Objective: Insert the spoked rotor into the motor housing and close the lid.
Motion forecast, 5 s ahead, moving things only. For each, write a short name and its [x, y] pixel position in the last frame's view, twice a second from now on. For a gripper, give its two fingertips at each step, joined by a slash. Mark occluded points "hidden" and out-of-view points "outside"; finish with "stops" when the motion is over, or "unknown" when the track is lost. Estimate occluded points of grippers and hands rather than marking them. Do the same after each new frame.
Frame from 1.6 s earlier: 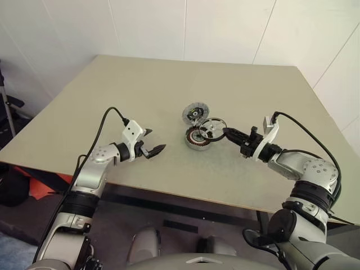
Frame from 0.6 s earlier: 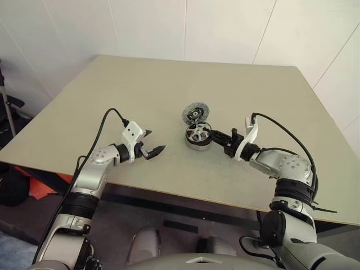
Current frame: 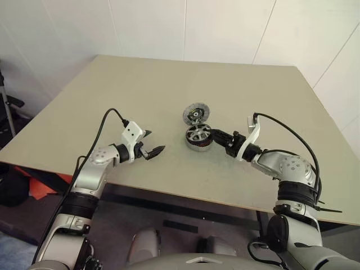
right gripper: [209, 130]/[211, 136] [205, 126]/[207, 129] [200, 122]/[203, 123] [196, 123]/[198, 122] [188, 126]/[191, 124] [181, 129]/[183, 128] [189, 120]/[191, 118] [193, 117]/[195, 116] [192, 125]/[194, 123] [198, 115]/[200, 114] [204, 123]/[203, 115]

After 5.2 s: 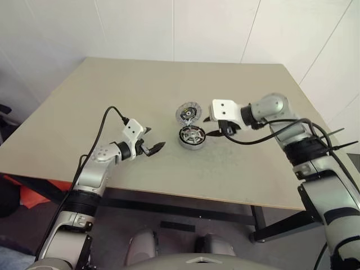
spoked rotor: [192, 136] [194, 136] [197, 136] [200, 136] [203, 137] [190, 136] [183, 137] [186, 138] stops
round motor housing: [192, 138] [194, 137] [197, 138] [200, 138] [202, 139] [190, 138] [184, 139] [186, 140] stops
grey motor lid: [188, 113] [191, 113] hidden hidden hidden hidden [204, 129] [207, 130] [207, 130] [195, 132] [188, 135]
right gripper: [205, 134]/[202, 121] [203, 149]/[200, 134] [200, 148]/[198, 135] [197, 142]/[196, 132] [193, 137]/[195, 129] [180, 129]/[183, 128] [167, 106]/[171, 106] [207, 113]/[210, 110] [220, 128]/[223, 126] [191, 133]/[194, 131] [180, 135]/[183, 133]

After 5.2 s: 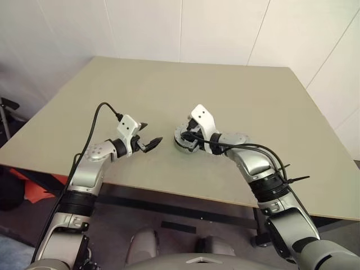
left gripper: [148, 124]/[163, 137] [149, 124]/[164, 137] [148, 124]/[163, 138] [148, 125]/[162, 139] [148, 127]/[162, 141] [148, 127]/[163, 141] [153, 128]/[166, 139] [164, 132]/[173, 136] [175, 135]/[180, 133] [180, 136]/[183, 132] [181, 137]/[185, 133]
right gripper: [181, 135]/[184, 133] [178, 138]/[186, 128] [177, 140]/[190, 127] [179, 138]/[190, 127] [179, 140]/[190, 128] [179, 140]/[189, 128] [179, 141]/[189, 128] [178, 141]/[188, 129] [178, 142]/[188, 129] [181, 140]/[192, 127] [190, 136]/[203, 123]

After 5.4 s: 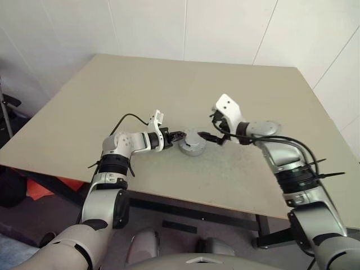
round motor housing: [192, 143] [192, 143] [189, 142] [181, 141] [180, 141] [186, 130] [186, 111] [176, 106] stops
grey motor lid: [192, 140] [192, 140] [189, 139] [181, 138] [180, 138] [186, 127] [186, 108] [176, 102] [175, 102] [175, 103] [174, 105]
left gripper: [182, 138]/[186, 134] [182, 138]/[186, 134] [180, 137]/[184, 133] [176, 136]/[179, 132] [174, 134]/[178, 130] [172, 134]/[175, 130] [149, 115]/[152, 109] [158, 111]/[156, 97] [167, 113]/[167, 94] [170, 111]/[175, 93] [170, 112]/[173, 94]
right gripper: [197, 133]/[211, 120] [207, 129]/[219, 126] [199, 134]/[207, 145] [179, 132]/[187, 146] [174, 138]/[181, 148] [180, 125]/[186, 138] [181, 106]/[185, 120] [173, 101]/[178, 115] stops

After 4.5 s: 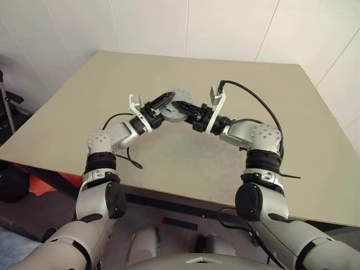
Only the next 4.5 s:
round motor housing: [175, 106] [174, 108] [164, 114] [137, 121] [124, 124] [121, 125] [120, 126] [118, 127] stops
grey motor lid: [175, 103] [174, 105] [164, 111] [136, 118] [124, 121] [121, 122] [119, 123] [117, 123] stops
left gripper: [170, 111]/[175, 93] [170, 112]/[173, 94] [161, 118]/[163, 102] [136, 123]/[134, 109] [110, 123]/[108, 107] [115, 117]/[120, 112] [156, 113]/[171, 126] [155, 116]/[170, 129] [148, 105]/[165, 116] [148, 99]/[166, 109]
right gripper: [172, 103]/[177, 117] [172, 103]/[179, 116] [176, 102]/[185, 114] [178, 103]/[187, 114] [178, 106]/[187, 116] [191, 112]/[202, 113] [213, 118]/[227, 108] [215, 124]/[229, 113] [214, 117]/[229, 105] [216, 117]/[231, 105]

